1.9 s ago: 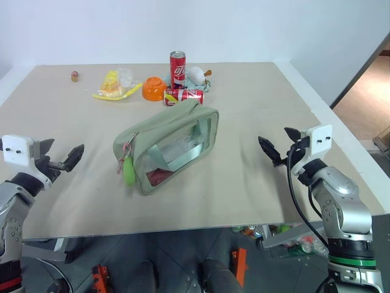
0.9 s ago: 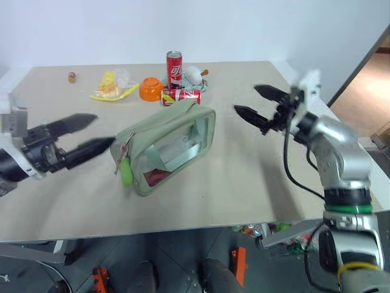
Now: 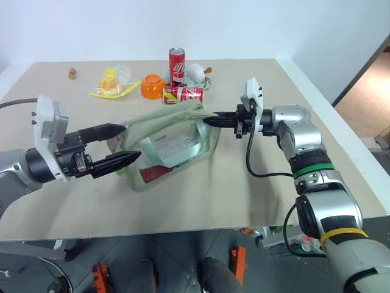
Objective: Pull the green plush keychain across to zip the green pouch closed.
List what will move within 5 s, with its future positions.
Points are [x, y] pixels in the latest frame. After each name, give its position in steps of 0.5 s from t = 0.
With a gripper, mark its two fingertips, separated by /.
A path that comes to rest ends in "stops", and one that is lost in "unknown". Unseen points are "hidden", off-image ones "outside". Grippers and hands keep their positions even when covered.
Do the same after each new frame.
green pouch with clear window: [164, 143] [189, 135] [190, 149] [191, 152] [191, 152] [193, 152] [194, 152] [195, 152] stops
green plush keychain: [120, 162] [122, 135] [122, 143] [126, 142] [131, 140] [133, 140] [134, 140] [135, 140] [141, 126] [163, 116] [190, 126]
left gripper: [126, 128]/[141, 153] [130, 130]/[145, 154] [123, 123]/[136, 146] [112, 128]/[125, 147] [120, 127]/[128, 137] [126, 128]/[128, 131] [120, 127]/[125, 138] [129, 128]/[135, 143] [137, 115]/[141, 126] [160, 107]/[161, 113] [190, 110]/[190, 121]
right gripper: [208, 114]/[203, 120] [233, 117]/[227, 125] [235, 134]/[229, 141] [236, 137]/[231, 144] [237, 137]/[231, 145] [238, 138]/[233, 145] [239, 137]/[234, 145] stops

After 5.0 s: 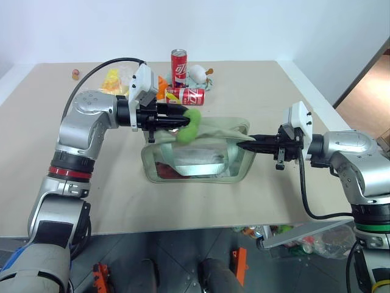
green pouch with clear window: [197, 150] [196, 150] [196, 150] [197, 150] [200, 152] [202, 152] [203, 152] [206, 149] [211, 143] [207, 138] [204, 132]
green plush keychain: [190, 126] [182, 124] [179, 124] [180, 125] [183, 126] [185, 126] [189, 117] [202, 100] [218, 92] [248, 96] [278, 99]
left gripper: [190, 110]/[190, 121] [167, 107]/[171, 132] [149, 125]/[159, 146] [150, 134]/[158, 148] [157, 139]/[160, 144] [159, 139]/[163, 143] [161, 137]/[164, 140] [164, 133]/[167, 136] [168, 129]/[171, 131] [166, 125]/[169, 128] [164, 121]/[167, 125]
right gripper: [242, 137]/[236, 144] [241, 136]/[235, 143] [239, 135]/[233, 142] [227, 122]/[221, 141] [207, 102]/[201, 138] [196, 112]/[192, 138] [197, 116]/[193, 128] [213, 99]/[208, 108] [229, 89]/[223, 97] [257, 92]/[252, 100] [286, 96]/[280, 103]

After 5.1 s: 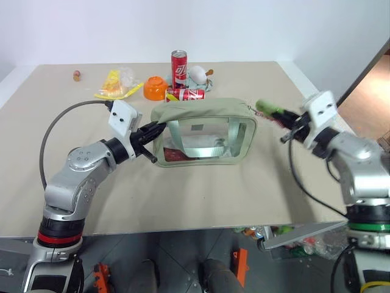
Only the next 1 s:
green plush keychain: [269, 109] [261, 128] [252, 147]
left gripper: [163, 121]/[166, 125] [152, 116]/[164, 124] [141, 110]/[161, 123]
right gripper: [277, 110]/[272, 114] [281, 110]/[267, 119] [285, 111]/[263, 125]

